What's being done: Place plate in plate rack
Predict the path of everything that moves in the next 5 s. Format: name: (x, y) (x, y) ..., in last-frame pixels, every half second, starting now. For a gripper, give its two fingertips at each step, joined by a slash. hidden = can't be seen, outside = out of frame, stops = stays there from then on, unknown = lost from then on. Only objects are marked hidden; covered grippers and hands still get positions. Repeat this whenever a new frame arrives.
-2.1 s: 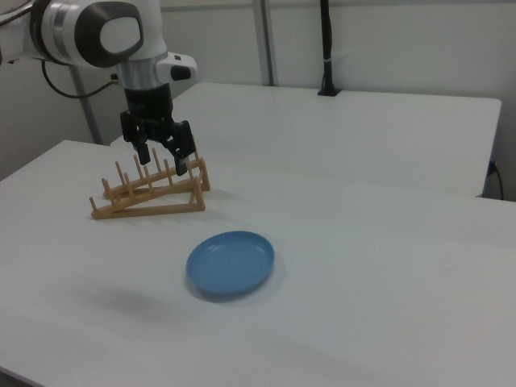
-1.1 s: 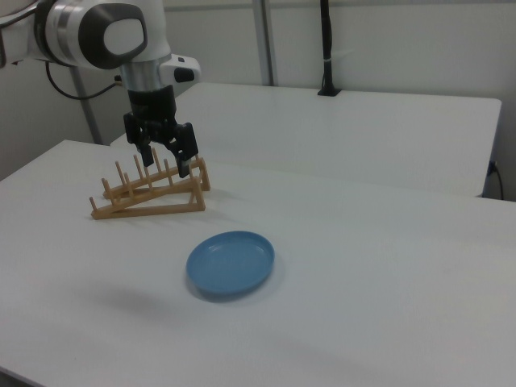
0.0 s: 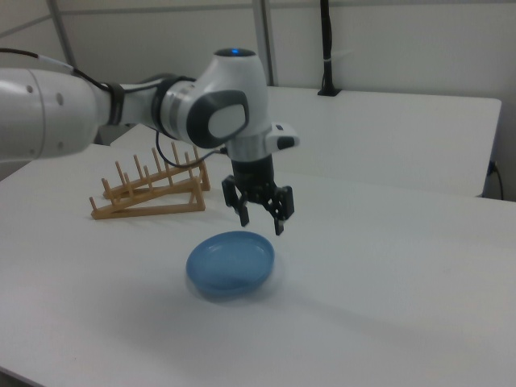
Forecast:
blue plate: (231, 263) (231, 263) (231, 263) (231, 263) (231, 263) (232, 261) (233, 259) (234, 257) (229, 236) (223, 212) (217, 188)
gripper: (280, 233)/(248, 225) (287, 268)/(260, 262) (287, 275)/(263, 270) (280, 275)/(268, 272) (277, 274)/(270, 273) (275, 273)/(272, 272) (275, 273)/(272, 272) (275, 262)/(273, 262) (271, 244)/(269, 244) (263, 226)/(261, 225) (256, 188)/(253, 188)

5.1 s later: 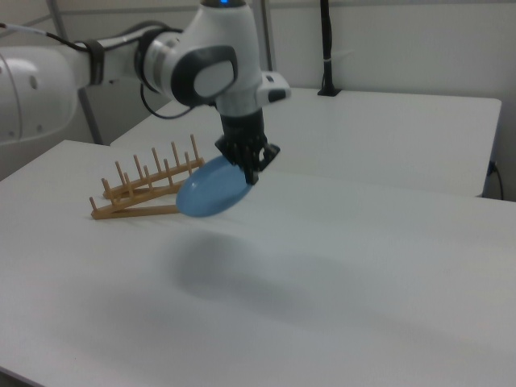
blue plate: (216, 185) (195, 144) (175, 106) (170, 115) (162, 120) (152, 124) (142, 128) (140, 130) (141, 135) (141, 140) (141, 141)
gripper: (255, 183)/(253, 183) (229, 123)/(227, 122) (204, 90)/(202, 90) (199, 97)/(197, 98) (173, 95)/(172, 96) (165, 92)/(163, 93) (150, 99)/(149, 101) (144, 98)/(143, 99) (142, 97)/(141, 98) (143, 108)/(143, 110) (142, 107)/(141, 109)

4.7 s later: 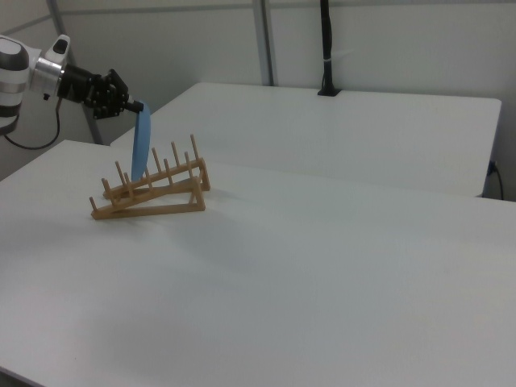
blue plate: (141, 141) (141, 141) (140, 143) (138, 146) (138, 150) (137, 155) (137, 160) stops
gripper: (143, 109)/(142, 110) (141, 107)/(141, 109) (141, 114)/(140, 115) (140, 117)/(140, 118) (140, 117)/(138, 121) (140, 110)/(134, 128) (138, 107)/(131, 130) (120, 110)/(111, 133) (100, 115)/(84, 123) (124, 115)/(103, 109) (176, 139)/(151, 130)

